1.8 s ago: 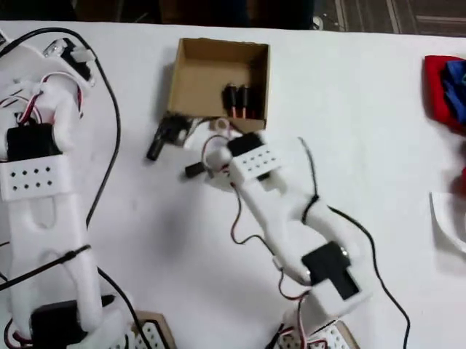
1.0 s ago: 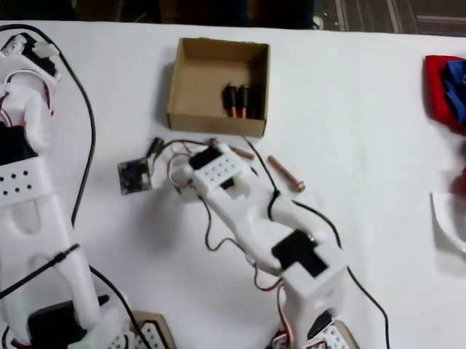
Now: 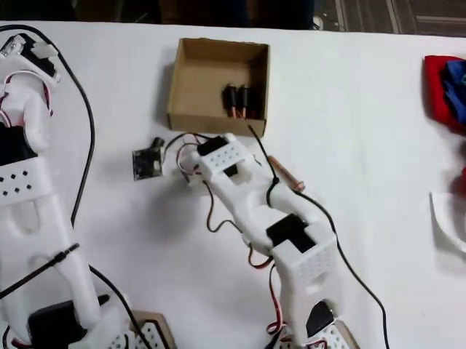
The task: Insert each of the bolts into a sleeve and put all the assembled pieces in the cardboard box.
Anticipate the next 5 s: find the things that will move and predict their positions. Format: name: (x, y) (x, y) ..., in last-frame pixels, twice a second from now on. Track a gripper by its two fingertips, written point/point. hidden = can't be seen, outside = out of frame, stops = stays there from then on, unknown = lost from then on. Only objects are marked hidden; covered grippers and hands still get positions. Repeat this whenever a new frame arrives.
left gripper: (34, 80)/(25, 84) (34, 80)/(25, 84) (34, 80)/(25, 84) (39, 79)/(30, 83) (91, 86)/(81, 90) (183, 109)/(172, 115) (226, 126)/(214, 134) (233, 135)/(219, 143) (236, 141)/(222, 150) (231, 137)/(216, 146) (229, 135)/(215, 146)
right gripper: (203, 172)/(224, 165) (205, 172)/(218, 164) (203, 166)/(214, 159) (218, 147)/(228, 139) (263, 109)/(274, 105) (315, 84)/(326, 84) (337, 81)/(349, 81) (347, 79)/(358, 80) (354, 79)/(366, 79) stops

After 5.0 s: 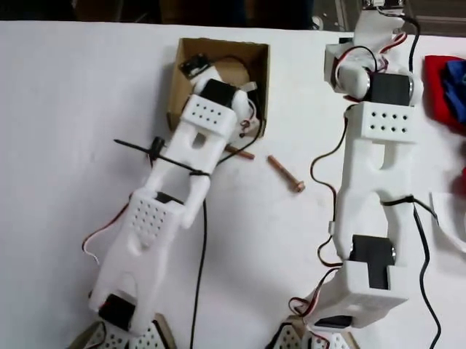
copper-colored bolt: (231, 149) (231, 149) (231, 149) (230, 152) (227, 157) (232, 166) (236, 167) (235, 168) (230, 171) stops
left gripper: (229, 135)/(215, 146) (229, 138)/(215, 149) (227, 142)/(216, 153) (225, 144)/(214, 155) (224, 144)/(211, 153) (234, 154)/(219, 160) (234, 156)/(219, 161) (229, 149)/(214, 156) (227, 151)/(213, 156) (230, 151)/(216, 156) (235, 153)/(220, 157)

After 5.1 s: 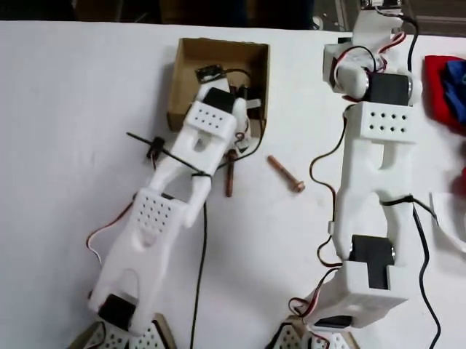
copper-colored bolt: (230, 173) (229, 173) (228, 174) (225, 173) (224, 172) (223, 171) (224, 164) (229, 157) (237, 157) (244, 138) (242, 111)
left gripper: (237, 153)/(221, 157) (239, 155)/(222, 159) (238, 155)/(223, 159) (238, 155)/(224, 158) (235, 157)/(223, 157) (234, 157)/(223, 156) (231, 152)/(222, 151) (232, 144)/(223, 146) (240, 145)/(231, 146) (247, 125)/(238, 126) (243, 98)/(234, 100)
right gripper: (352, 79)/(363, 79) (352, 79)/(363, 79) (352, 79)/(363, 79) (352, 79)/(363, 79) (352, 79)/(363, 79) (352, 79)/(363, 79) (352, 79)/(363, 79) (352, 79)/(363, 79) (352, 79)/(363, 79) (345, 77)/(356, 78) (333, 76)/(345, 76)

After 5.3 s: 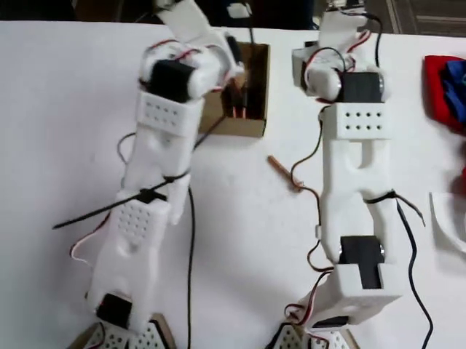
copper-colored bolt: (233, 87) (213, 57) (213, 57) (218, 61) (201, 48) (204, 48) (213, 54) (215, 55) stops
black sleeve: hidden hidden (253, 77) (245, 79) (234, 81) (231, 79) (233, 78) (233, 79) (232, 79) stops
left gripper: (233, 75)/(224, 79) (213, 46)/(205, 50) (212, 45)/(204, 50) (217, 49)/(209, 53) (198, 37)/(191, 43) (201, 37)/(193, 43) (210, 42)/(203, 48) stops
right gripper: (322, 76)/(333, 76) (273, 90)/(285, 87) (251, 80)/(263, 76) (239, 81)/(251, 75) (228, 84)/(240, 77) (225, 83)/(238, 75) (227, 82)/(239, 75) (227, 82)/(240, 75) (226, 83)/(238, 75) stops

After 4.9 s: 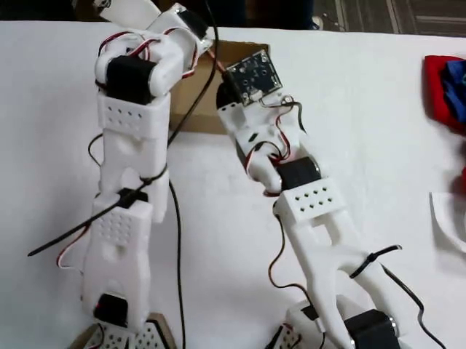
copper-colored bolt: (213, 57) (217, 58) (221, 62) (226, 66) (229, 68) hidden hidden hidden (239, 70) (238, 70) (235, 74)
black sleeve: (229, 79) (229, 79) (229, 79) (229, 80) (229, 80) hidden hidden hidden (239, 79) stops
left gripper: (208, 45)/(201, 51) (213, 46)/(205, 52) (219, 49)/(211, 54) (224, 53)/(216, 57) (230, 57)/(222, 61) (237, 54)/(227, 63) (252, 42)/(232, 64) (271, 31)/(230, 63) (255, 23)/(221, 57) stops
right gripper: (224, 83)/(236, 76) (224, 83)/(236, 76) (224, 83)/(236, 76) (224, 83)/(236, 76) (225, 83)/(238, 76) (230, 83)/(242, 76) stops

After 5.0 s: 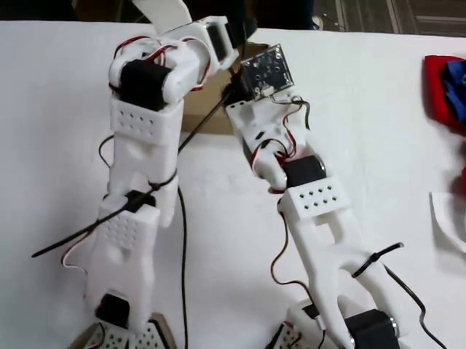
copper-colored bolt: (235, 74) (215, 147) stops
black sleeve: (238, 80) (256, 132) (266, 147) (277, 163) (288, 178) hidden hidden hidden (265, 194) stops
left gripper: (254, 23)/(220, 57) (217, 16)/(191, 52) (222, 61)/(198, 86) (227, 105)/(204, 120) (232, 150)/(211, 154) (205, 151)/(184, 152) (170, 156)/(148, 153) stops
right gripper: (232, 83)/(245, 76) (244, 126)/(264, 124) (255, 141)/(274, 139) (265, 156)/(284, 154) (276, 172)/(295, 169) (263, 195)/(280, 188) (262, 193)/(278, 186) (258, 192)/(276, 185) (256, 188)/(278, 179) (251, 184)/(277, 174) (248, 182)/(275, 173)

